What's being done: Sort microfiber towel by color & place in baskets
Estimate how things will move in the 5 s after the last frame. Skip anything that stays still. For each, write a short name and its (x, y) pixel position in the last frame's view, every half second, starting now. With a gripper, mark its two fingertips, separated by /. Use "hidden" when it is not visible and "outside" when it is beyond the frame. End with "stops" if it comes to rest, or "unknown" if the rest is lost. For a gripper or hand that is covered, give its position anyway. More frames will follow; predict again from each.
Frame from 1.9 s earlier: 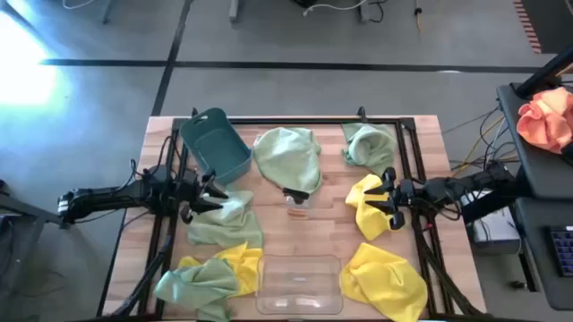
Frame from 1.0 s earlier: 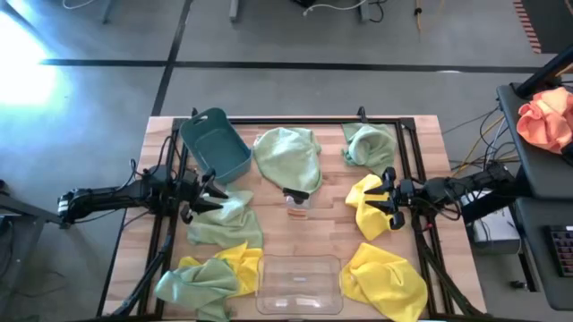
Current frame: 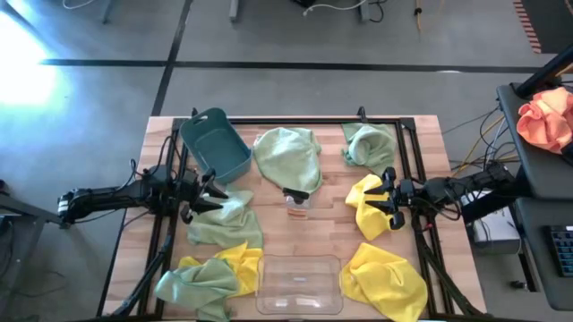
robot's left gripper: (228, 198)/(223, 207) (228, 198)/(223, 207) (228, 198)/(223, 207) (229, 192)/(226, 201) (227, 183)/(224, 192) (205, 156)/(202, 165) (201, 150)/(195, 158) (231, 161)/(227, 170) (232, 160)/(229, 170) (231, 165)/(228, 174) (232, 169)/(229, 179)
robot's right gripper: (364, 203)/(363, 195) (364, 203)/(363, 195) (364, 202)/(363, 195) (364, 202)/(363, 195) (364, 196)/(363, 191) (370, 180)/(369, 176) (382, 172)/(378, 169) (377, 180)/(377, 174) (384, 189)/(387, 182) (386, 201)/(389, 193) (388, 206)/(392, 199)

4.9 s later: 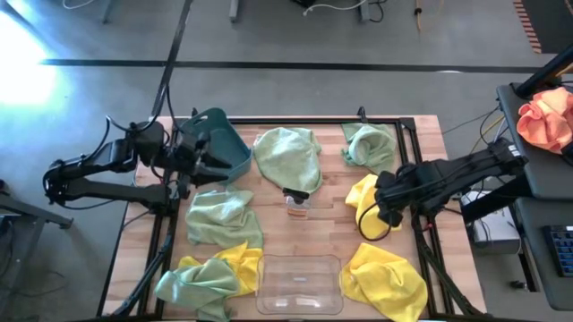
yellow microfiber towel: (372, 207) (372, 207) (372, 207) (372, 207) (372, 207) (372, 207) (373, 206) (374, 206) (374, 206) (370, 205) (352, 203)
robot's left gripper: (231, 168)/(228, 178) (235, 174)/(231, 183) (238, 175)/(235, 184) (242, 176)/(240, 185) (246, 177)/(243, 186) (248, 178)/(246, 187) stops
robot's right gripper: (389, 203)/(392, 196) (380, 219)/(383, 212) (384, 218)/(388, 212) (386, 218)/(390, 211) (383, 219)/(386, 213) (375, 216)/(379, 211) (377, 218)/(381, 213) (380, 219)/(384, 213) (378, 219)/(381, 215) (377, 218)/(377, 218) (351, 208)/(351, 208)

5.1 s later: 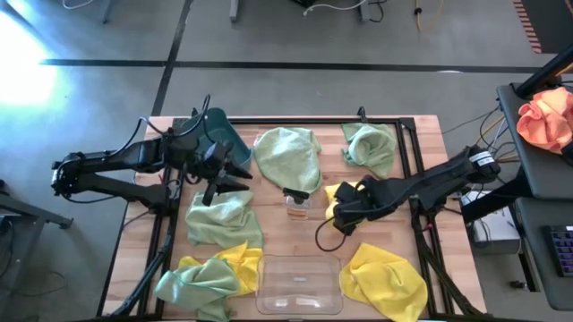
yellow microfiber towel: (348, 203) (331, 233) (315, 262) (305, 281) (307, 282) (309, 284) (300, 284) stops
robot's right gripper: (346, 205)/(346, 205) (315, 209)/(315, 209) (311, 269)/(311, 269) (304, 320)/(304, 320) (319, 277)/(319, 277) (315, 274)/(317, 270) (335, 281)/(338, 275) (360, 285)/(362, 281) (378, 276)/(379, 272) (367, 284)/(368, 280) (372, 282)/(374, 279)

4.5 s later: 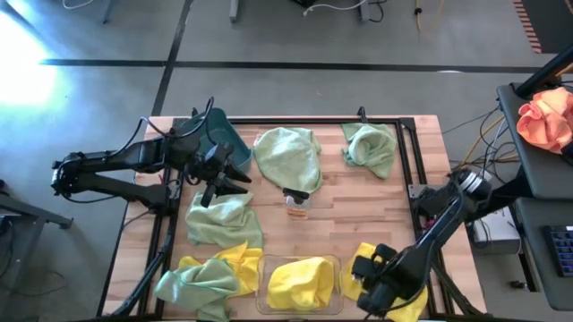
yellow microfiber towel: (385, 282) (385, 282) (385, 282) (385, 282) (378, 283) (355, 276) (320, 267) (305, 278) (290, 289) stops
robot's left gripper: (250, 182)/(247, 192) (250, 183)/(247, 192) (250, 183)/(247, 192) (254, 186)/(252, 194) (252, 186)/(249, 195) (245, 183)/(242, 193) (234, 183)/(230, 192) (220, 180)/(215, 190) (199, 184)/(194, 194) (183, 183)/(177, 193) (172, 199)/(167, 207)
robot's right gripper: (367, 284)/(368, 280) (372, 282)/(374, 279) (377, 279)/(380, 274) (376, 279)/(379, 275) (375, 280)/(375, 280) (350, 269)/(350, 269) (323, 266)/(323, 266) (294, 307)/(294, 307) (288, 290)/(288, 290) (282, 284)/(284, 279) (291, 275)/(294, 269)

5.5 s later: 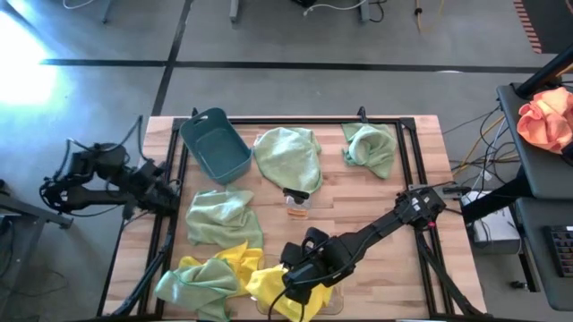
robot's left gripper: (180, 201)/(174, 210) (205, 197)/(198, 206) (201, 192)/(195, 201) (201, 192)/(194, 201) (205, 174)/(201, 184) (213, 168)/(212, 177) (221, 163)/(220, 173) stops
robot's right gripper: (296, 266)/(297, 262) (309, 241)/(309, 236) (331, 207)/(332, 203) (347, 187)/(348, 183) (379, 155)/(381, 152) (382, 140)/(385, 138) (384, 131)/(387, 130) (379, 134)/(382, 134) (378, 137)/(381, 136) (366, 144)/(372, 143) (364, 149)/(370, 148)

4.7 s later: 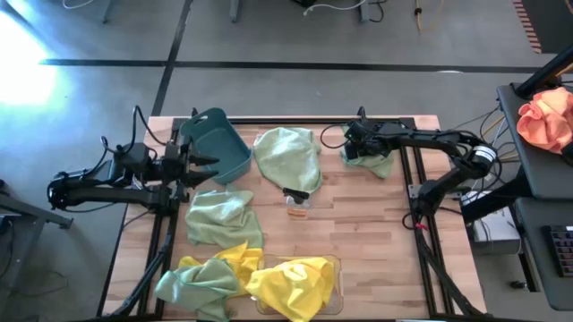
green microfiber towel: (369, 148) (369, 149) (369, 150) (364, 150) (355, 150) (333, 148) (311, 149) (291, 151) (283, 153) stops
robot's left gripper: (220, 162)/(220, 172) (220, 162)/(220, 172) (220, 162)/(220, 172) (220, 162)/(220, 172) (220, 162)/(220, 172) (226, 153)/(228, 161) (241, 150)/(243, 158) (256, 145)/(258, 154) (270, 144)/(272, 154) (269, 139)/(272, 148) (276, 139)/(279, 147)
robot's right gripper: (364, 146)/(371, 145) (363, 155)/(370, 153) (362, 156)/(366, 155) (359, 152)/(359, 152) (349, 135)/(349, 135) (337, 124)/(337, 124) (319, 126)/(319, 126) (287, 137)/(287, 137) (276, 143)/(276, 143) stops

